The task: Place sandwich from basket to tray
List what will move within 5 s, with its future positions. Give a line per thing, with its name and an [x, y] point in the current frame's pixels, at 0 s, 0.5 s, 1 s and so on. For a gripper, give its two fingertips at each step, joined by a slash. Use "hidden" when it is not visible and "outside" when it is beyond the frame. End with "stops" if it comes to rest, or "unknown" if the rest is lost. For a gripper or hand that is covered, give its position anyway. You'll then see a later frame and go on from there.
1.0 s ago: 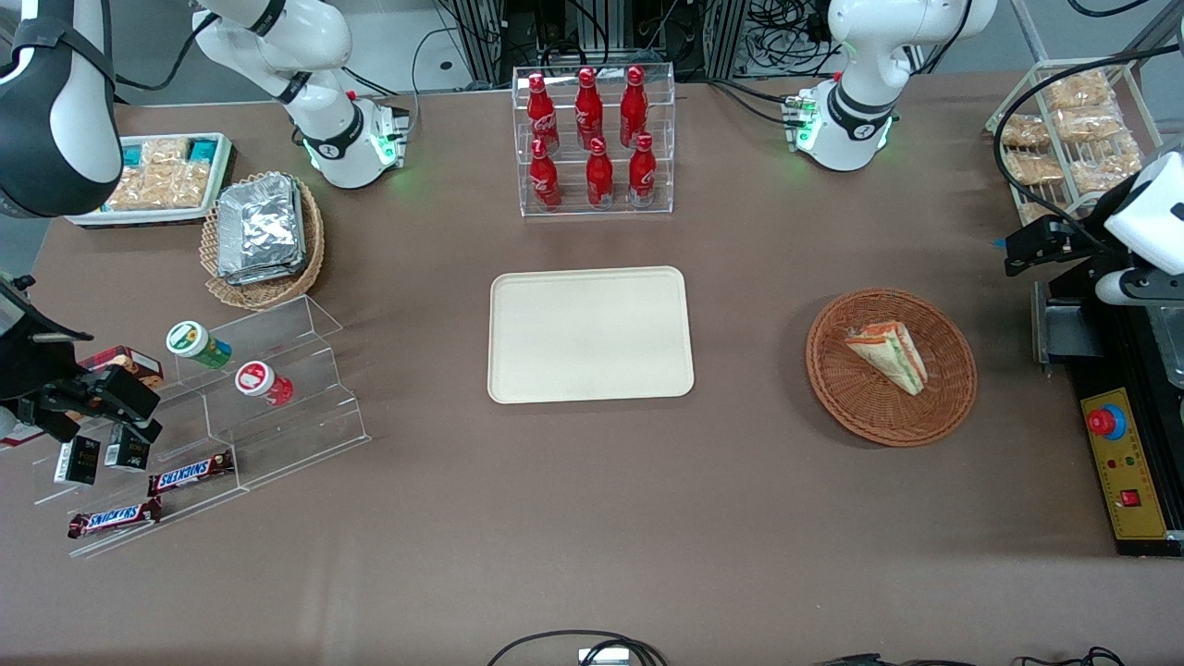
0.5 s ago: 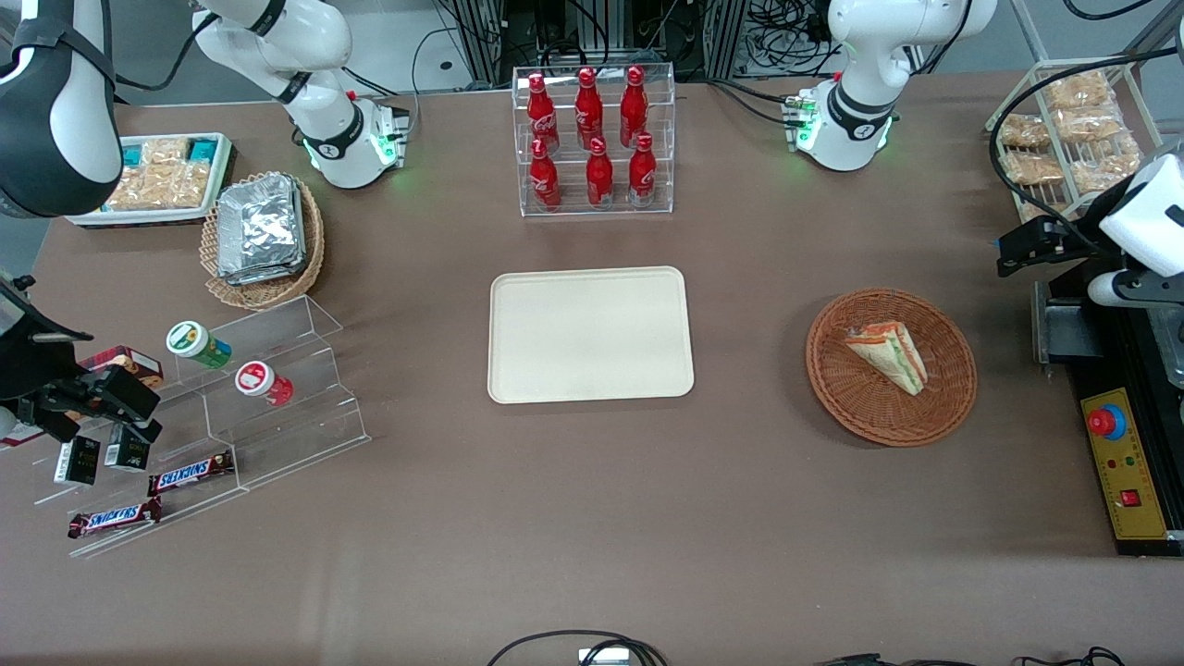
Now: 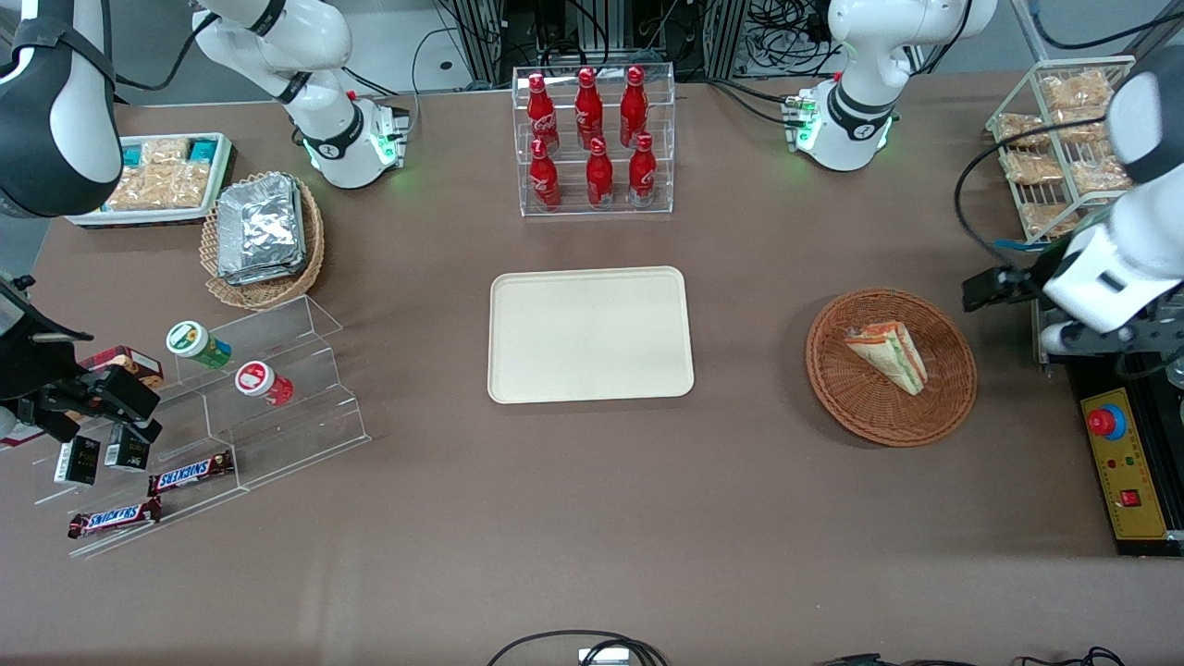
wrapped triangular sandwich: [890, 355] [890, 355] [890, 355] [890, 355] [890, 355] [890, 355] [854, 350] [810, 343] [766, 336] [710, 326] [666, 319]
gripper: [968, 305]/[1039, 303] [926, 335]/[985, 322] [896, 346]/[944, 325] [878, 350]/[920, 326] [864, 355]/[903, 331] [873, 351]/[889, 340] [886, 340]/[898, 333] [849, 320]/[861, 318] [766, 306]/[778, 306] [691, 292]/[702, 294] [659, 293]/[669, 295]

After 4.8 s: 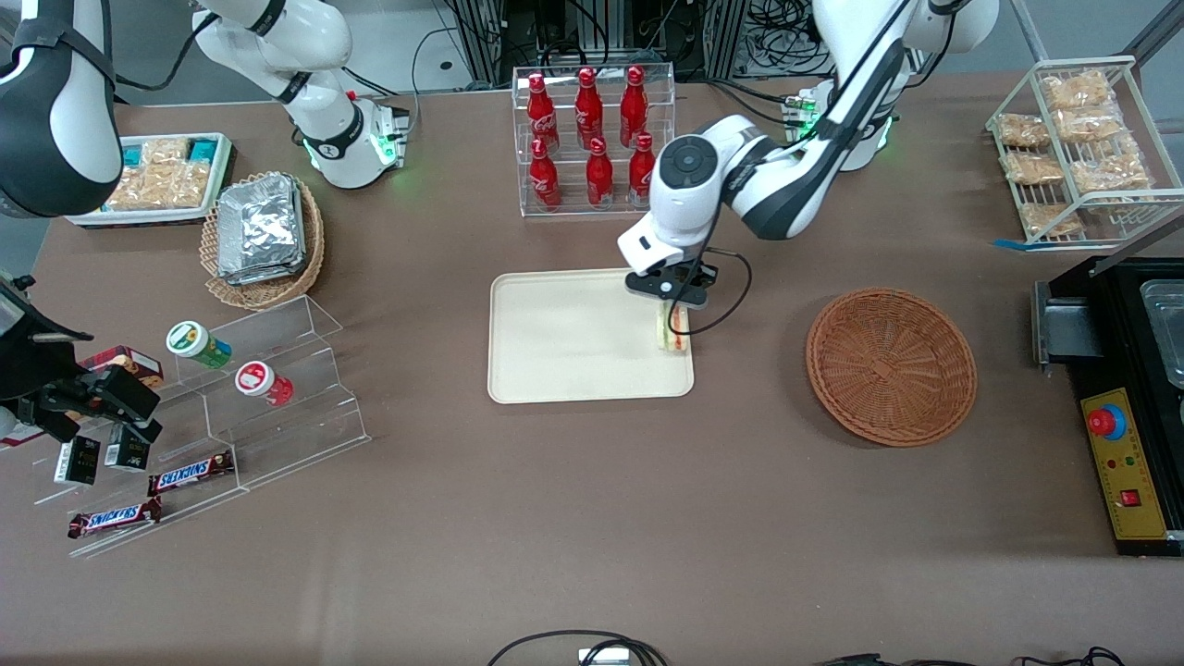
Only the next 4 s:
wrapped triangular sandwich: [673, 318] [654, 320] [645, 320] [644, 320] hidden [644, 320] stops
gripper: [667, 289]/[677, 292] [645, 298]/[654, 300] [641, 301]/[652, 304] [623, 301]/[665, 307] [630, 331]/[681, 330] [713, 376]/[769, 362] [818, 390]/[880, 369] [910, 366]/[981, 353] [1000, 311]/[1077, 308]

